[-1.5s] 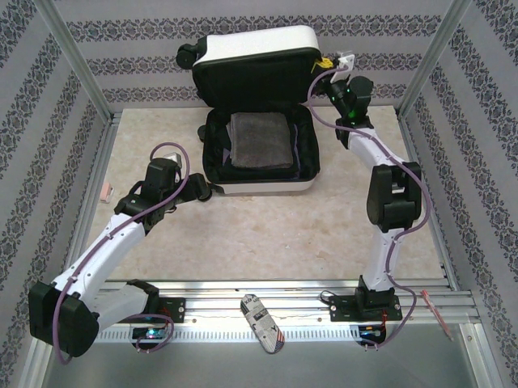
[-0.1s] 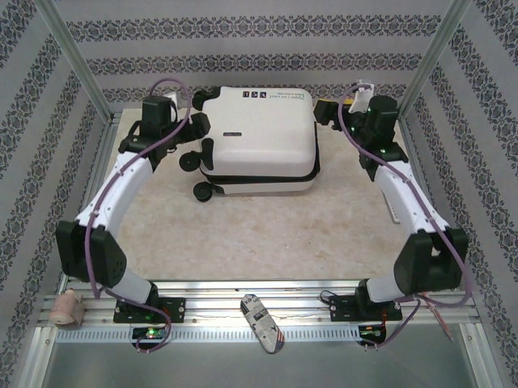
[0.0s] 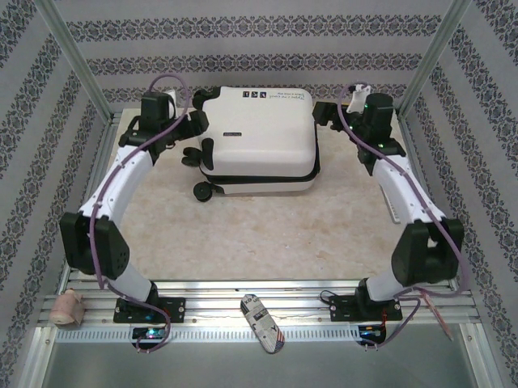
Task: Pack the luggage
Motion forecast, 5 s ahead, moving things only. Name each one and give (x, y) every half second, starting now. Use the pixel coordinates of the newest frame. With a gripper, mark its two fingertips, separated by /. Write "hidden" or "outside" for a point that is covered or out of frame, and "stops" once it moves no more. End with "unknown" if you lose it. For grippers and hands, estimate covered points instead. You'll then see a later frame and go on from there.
white wheeled suitcase: (257, 141) (268, 146) (279, 152) (291, 157) (301, 161) (301, 161) (301, 161) (301, 160) (294, 158) (277, 157) (256, 158)
robot's left gripper: (180, 127)/(203, 120) (193, 132)/(210, 125) (208, 146)/(225, 140) (256, 180)/(274, 180) (244, 144)/(268, 148) (214, 121)/(236, 119) (207, 126)/(227, 122) (212, 140)/(230, 136) (216, 158)/(232, 152) (196, 179)/(213, 172) (182, 218)/(199, 208)
robot's right gripper: (318, 104)/(340, 106) (302, 123)/(320, 130) (305, 128)/(323, 135) (330, 113)/(349, 121) (337, 112)/(355, 121) (357, 135)/(377, 147) (355, 162)/(371, 177) (364, 162)/(372, 180) (360, 152)/(363, 169) (327, 131)/(332, 148) (272, 115)/(279, 130)

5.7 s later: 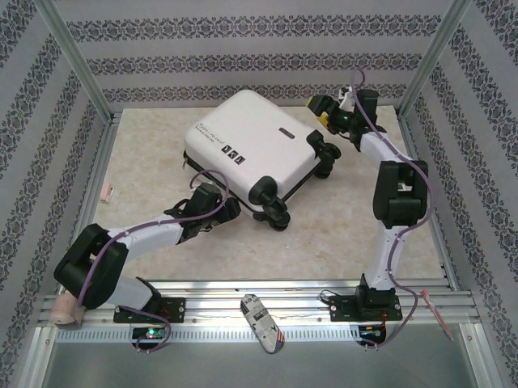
white wheeled suitcase: (254, 155) (264, 150) (268, 146) (267, 144) (253, 140) (226, 143) (216, 145) (206, 147) (206, 147) (211, 148) (217, 149)
robot's left gripper: (218, 213)/(236, 206) (243, 198)/(261, 194) (260, 186)/(278, 184) (228, 140)/(253, 140) (171, 159)/(193, 151) (156, 164)/(178, 153) (141, 172)/(164, 159) (125, 164)/(144, 148) (119, 175)/(134, 158) (129, 187)/(143, 171) (155, 199)/(171, 185)
robot's right gripper: (307, 104)/(317, 117) (333, 111)/(347, 123) (321, 135)/(336, 147) (310, 130)/(325, 141) (293, 115)/(308, 124) (256, 120)/(272, 124) (250, 126)/(264, 130) (267, 135)/(280, 142) (268, 140)/(278, 149) (268, 141)/(277, 150) (283, 131)/(293, 143)

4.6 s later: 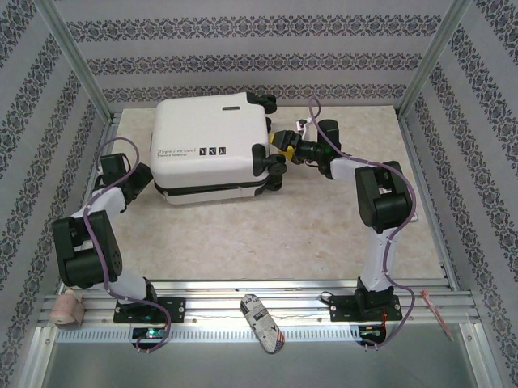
white wheeled suitcase: (212, 148) (218, 149) (224, 151) (229, 152) stops
robot's left gripper: (134, 189)/(148, 173) (154, 201)/(171, 187) (149, 166)/(170, 154) (183, 140)/(205, 137) (232, 118)/(255, 124) (283, 125)/(303, 143) (287, 135)/(304, 154) (257, 133)/(279, 149) (224, 138)/(249, 147) (215, 147)/(241, 154) (206, 148)/(233, 152)
robot's right gripper: (269, 140)/(277, 150) (285, 131)/(294, 142) (296, 128)/(305, 139) (310, 148)/(319, 158) (293, 178)/(307, 181) (289, 197)/(304, 198) (269, 211)/(284, 205) (258, 199)/(271, 193) (262, 191)/(266, 189) (265, 190)/(265, 190) (269, 189)/(269, 189)

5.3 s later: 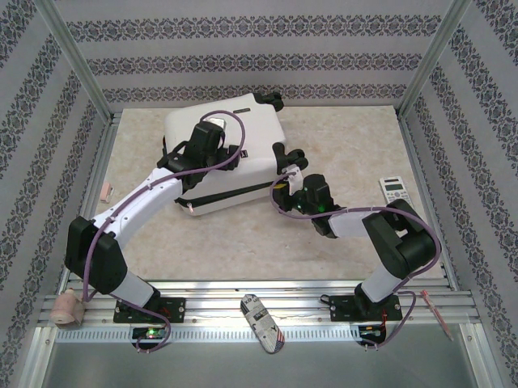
pink crank pencil sharpener: (67, 309) (67, 309) (67, 309) (67, 309) (67, 309) (67, 309) (68, 306) (66, 293) (59, 285) stops
robot's left gripper: (205, 147)/(232, 151) (197, 144)/(223, 146) (195, 142)/(221, 144) (191, 140)/(216, 142) (187, 139)/(212, 140) (212, 130)/(236, 138) (272, 122)/(291, 138) (288, 122)/(305, 140) (288, 126)/(304, 143) (288, 126)/(304, 143) (275, 132)/(292, 149)
robot's right gripper: (273, 188)/(273, 188) (285, 182)/(285, 182) (290, 175)/(291, 175) (291, 173)/(291, 173) (293, 169)/(293, 169) (292, 169)/(292, 169) (291, 170)/(291, 170) (290, 170)/(291, 170) (291, 170)/(291, 170) (291, 170)/(292, 170) (283, 176)/(284, 176)

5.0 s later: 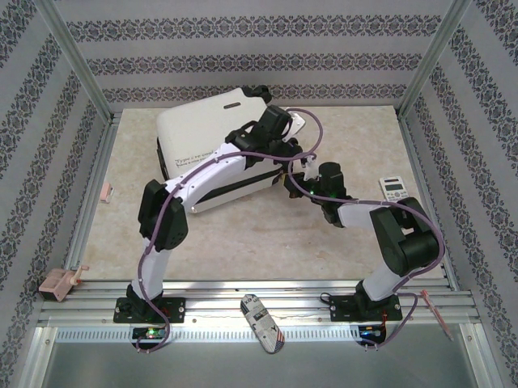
white wheeled suitcase: (221, 149) (212, 150) (212, 150) (212, 150) (212, 150) (212, 150) (212, 150) (208, 150) (203, 150) stops
robot's left gripper: (274, 133)/(292, 149) (253, 140)/(274, 154) (252, 140)/(273, 153) (252, 140)/(274, 152) (250, 140)/(272, 151) (247, 139)/(269, 150) (243, 139)/(266, 148) (237, 138)/(260, 147) (214, 149)/(238, 155) (200, 146)/(223, 150) (213, 150)/(236, 159)
robot's right gripper: (283, 176)/(283, 176) (273, 182)/(273, 182) (267, 185)/(267, 185) (266, 192)/(270, 191) (259, 192)/(265, 189) (263, 184)/(263, 184) (270, 182)/(270, 182) (273, 179)/(274, 179) (262, 189)/(262, 189) (265, 178)/(265, 177) (265, 178)/(265, 178)

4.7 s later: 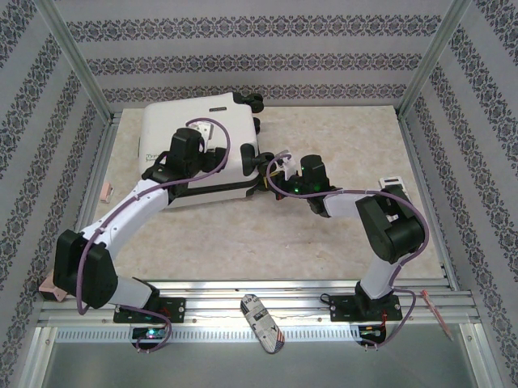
robot's left gripper: (198, 147)/(221, 152) (228, 148)/(250, 161) (245, 145)/(263, 164) (255, 143)/(269, 165) (258, 146)/(268, 169) (259, 147)/(268, 170) (259, 145)/(269, 168) (260, 143)/(269, 168) (260, 142)/(269, 167) (260, 134)/(270, 160) (263, 133)/(272, 158)

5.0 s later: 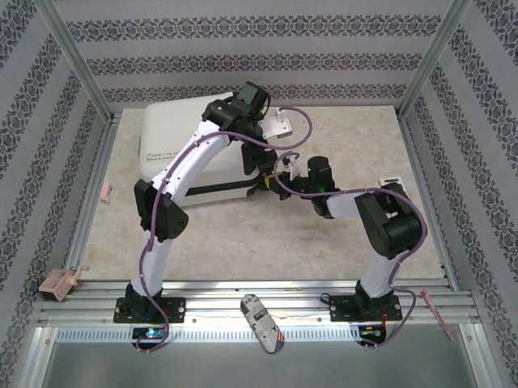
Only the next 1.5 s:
robot's left gripper: (263, 133)/(272, 158) (264, 141)/(272, 165) (264, 142)/(271, 165) (266, 154)/(270, 168)

